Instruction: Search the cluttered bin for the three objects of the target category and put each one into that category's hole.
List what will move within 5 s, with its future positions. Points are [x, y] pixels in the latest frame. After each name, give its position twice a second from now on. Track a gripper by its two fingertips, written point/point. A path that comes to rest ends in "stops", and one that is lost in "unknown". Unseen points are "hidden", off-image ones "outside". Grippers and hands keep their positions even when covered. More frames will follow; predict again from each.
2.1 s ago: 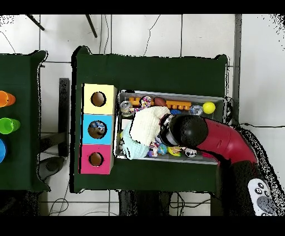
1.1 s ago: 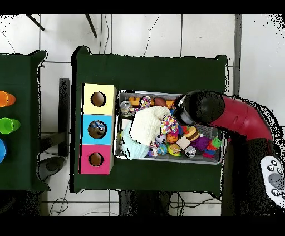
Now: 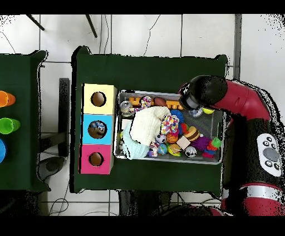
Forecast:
gripper: [188, 94]/[195, 100] [189, 93]/[196, 99] [191, 93]/[198, 98] [193, 93]/[200, 98] [194, 92]/[201, 97] [194, 93]/[201, 98] [198, 99]/[205, 105] [198, 103]/[205, 108] [195, 102]/[202, 107] stops

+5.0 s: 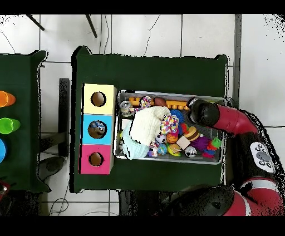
gripper: [194, 102]/[201, 107] [197, 103]/[200, 105] [196, 104]/[199, 106] [191, 111]/[193, 113] [186, 110]/[189, 112] [185, 107]/[187, 110] [177, 104]/[180, 107] [169, 99]/[172, 101] [155, 99]/[158, 102] [140, 105]/[144, 107] [123, 106]/[127, 108]

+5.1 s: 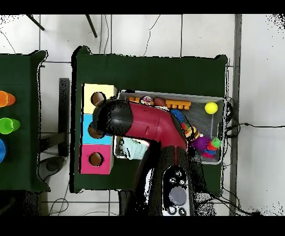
gripper: [120, 107]/[124, 109] [116, 109]/[119, 111] [117, 110]/[120, 112] [110, 111]/[114, 113] [107, 111]/[110, 113] [103, 112]/[106, 114] [99, 116]/[103, 118] [104, 117]/[107, 119] [105, 111]/[108, 113] [105, 112]/[108, 114] [104, 113]/[107, 115]

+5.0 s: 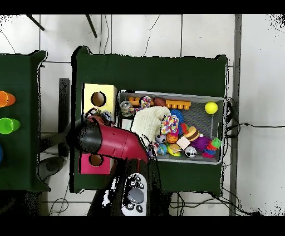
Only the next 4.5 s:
silver and blue can: [106, 117] [99, 118] [97, 118] [97, 119] [97, 122] [99, 126] [99, 128] stops
gripper: [104, 113]/[107, 115] [98, 114]/[101, 116] [96, 115]/[99, 117] [96, 115]/[99, 117] [97, 119]/[100, 121] [100, 127]/[103, 129] [99, 128]/[107, 133] [96, 133]/[103, 138] [105, 144]/[112, 150] [125, 134]/[132, 141]

